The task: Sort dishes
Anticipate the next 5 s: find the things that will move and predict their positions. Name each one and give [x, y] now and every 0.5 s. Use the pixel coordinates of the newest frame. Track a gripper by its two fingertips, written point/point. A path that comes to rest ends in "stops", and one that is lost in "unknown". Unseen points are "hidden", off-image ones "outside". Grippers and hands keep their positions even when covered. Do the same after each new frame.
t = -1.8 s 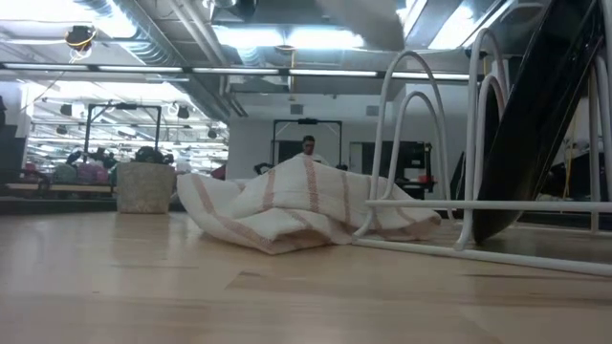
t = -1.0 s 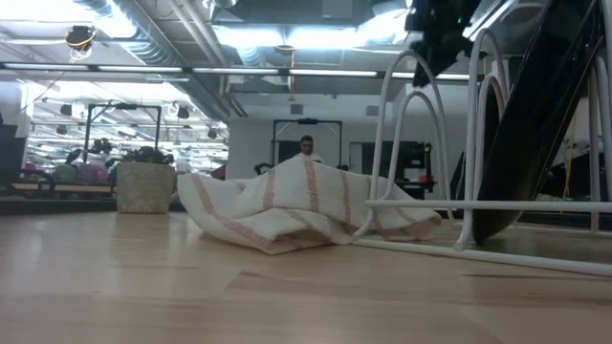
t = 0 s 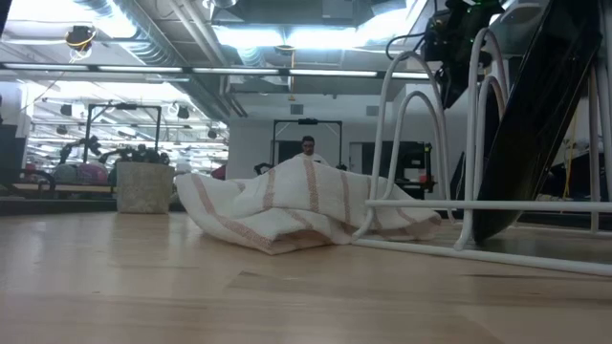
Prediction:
white towel with red stripes: [308, 204] [304, 204] [287, 203] [279, 203] [278, 203] [278, 203] [278, 203] [278, 204] [278, 205] [278, 206] [279, 175]
white wire dish rack: [502, 161] [492, 161] [474, 161] [464, 161] stops
black plate: [536, 111] [513, 115] [471, 126] [454, 129] stops
white and teal plate: hidden [595, 24] [551, 89] [532, 122] [534, 121] [535, 118] [531, 120] [529, 122] [529, 123] stops
robot's left gripper: outside outside [505, 0]/[505, 0] [498, 18]/[505, 10] outside outside [259, 75]/[260, 67] [244, 139]/[244, 134] [258, 186]/[260, 184] [263, 195]/[264, 195] [268, 171]/[269, 171]

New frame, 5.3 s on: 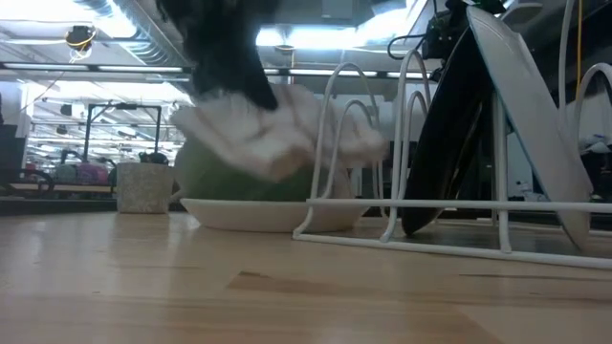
white towel with red stripes: [279, 132] [266, 124] [272, 136] [265, 165] [256, 190] [259, 196] stops
green plate: [256, 172] [273, 200] [273, 200] [273, 200] [273, 200] [273, 200] [273, 200] [273, 200] [273, 200] [270, 198] [259, 182]
robot's left gripper: [273, 109]/[273, 109] [260, 64]/[260, 64] [259, 73]/[260, 73] [253, 133]/[253, 134] [241, 176]/[249, 180] [240, 119]/[249, 118] [236, 104]/[237, 94] [225, 158]/[217, 155] [226, 199]/[216, 204] [231, 198]/[226, 201] [241, 190]/[241, 190]

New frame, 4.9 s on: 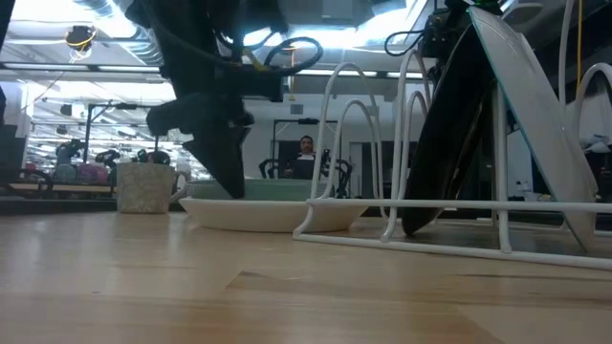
white wire dish rack: [462, 161] [462, 161] [462, 161] [462, 161] [465, 161] [481, 162] [481, 162] [477, 162] stops
black plate: [452, 129] [452, 129] [452, 129] [452, 129] [456, 128] [477, 126] [475, 126] [468, 128] [463, 129] stops
white and teal plate: [533, 129] [533, 129] [535, 129] [538, 130] [542, 130] [561, 128] stops
green plate: [262, 193] [247, 137] [302, 77] [358, 17] [382, 30] [394, 94] [393, 119] [390, 133] [387, 145] stops
robot's left gripper: [239, 195]/[239, 195] [255, 112]/[255, 112] outside outside outside [410, 6]/[410, 6] [395, 90]/[397, 87] [392, 93]/[406, 73] [357, 81]/[367, 60] [257, 118]/[253, 107] [228, 186]/[217, 192]
robot's right gripper: [441, 102]/[436, 103] [441, 102]/[436, 103] [441, 102]/[436, 103] [433, 63]/[423, 69] [451, 50]/[437, 57] [478, 67]/[461, 74] [504, 47]/[483, 55] [515, 27]/[493, 35] [515, 38]/[494, 44] [524, 29]/[501, 35] [525, 27]/[503, 33]

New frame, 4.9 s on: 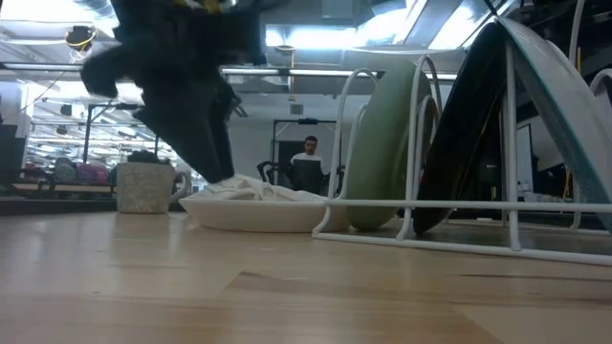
black plate: [463, 129] [463, 129] [463, 129] [463, 129] [463, 129] [463, 129] [463, 129] [463, 129] [463, 129] [463, 129] [450, 131]
white and teal plate: [564, 132] [564, 132] [564, 132] [564, 132] [564, 132] [564, 132] [564, 132] [564, 132] [564, 132] [564, 132] [547, 134]
cream deep plate: [274, 214] [274, 214] [273, 214] [265, 206] [251, 168] [236, 110] [279, 56] [321, 2] hidden hidden hidden
robot's left gripper: [228, 177]/[218, 180] [232, 213]/[222, 224] [233, 224]/[226, 233] [231, 221]/[230, 223] [249, 151]/[249, 152] [251, 52]/[251, 52] outside outside outside outside outside
robot's right gripper: [525, 27]/[503, 33] [525, 27]/[503, 33] [525, 27]/[502, 33] [526, 27]/[503, 33] [526, 28]/[503, 34] [526, 28]/[503, 34] [525, 28]/[503, 34] [523, 29]/[501, 34] [516, 30]/[495, 34] [516, 30]/[495, 34] [512, 47]/[492, 50]

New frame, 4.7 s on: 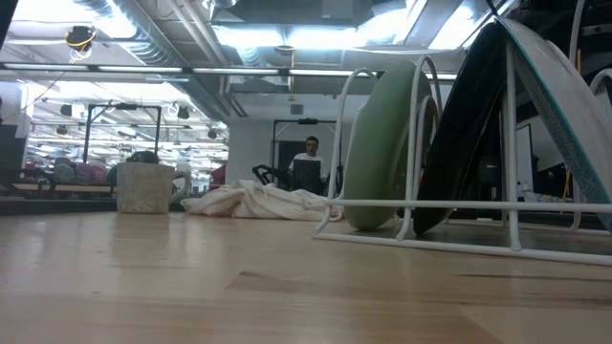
white wire dish rack: [473, 162] [465, 164] [460, 164] [457, 164] [449, 164] stops
black plate: [463, 129] [441, 133] [425, 136] [422, 139] [414, 145] stops
white and teal plate: [564, 132] [535, 136] [513, 139] [502, 141] [481, 143] stops
green plate: [387, 145] [377, 149] [370, 152] [368, 153] [361, 154] stops
cream deep plate: hidden hidden [580, 51] [569, 91] [555, 112] [568, 111] stops
robot's left gripper: outside outside outside outside outside outside outside outside [157, 55]/[168, 47] [203, 107]/[210, 98] [198, 141]/[203, 134]
robot's right gripper: [514, 40]/[493, 43] [512, 48]/[492, 50] [512, 48]/[492, 50] [512, 48]/[492, 50] [513, 48]/[493, 50] [513, 47]/[493, 51] [521, 18]/[500, 27] outside outside outside outside

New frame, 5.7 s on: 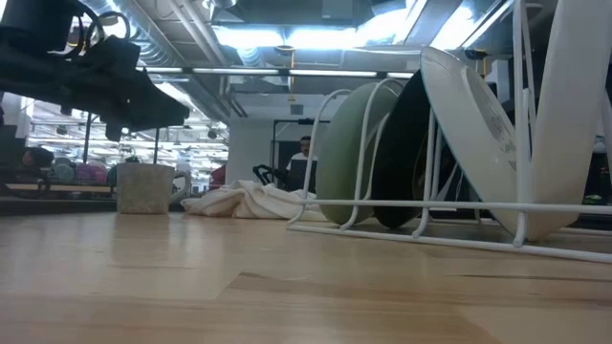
robot's left gripper: [184, 122]/[189, 114] [182, 131]/[188, 123] [172, 154]/[179, 149] [169, 160]/[175, 156] [167, 163]/[172, 161] [175, 113]/[181, 109] [165, 99]/[169, 90] stops
robot's right gripper: outside outside [475, 65]/[470, 66] [471, 120]/[467, 119] [471, 129]/[466, 128] [472, 151]/[466, 150] [473, 157]/[467, 155] [472, 155]/[466, 153] [471, 131]/[466, 129] [474, 107]/[470, 105] [477, 97]/[472, 94]

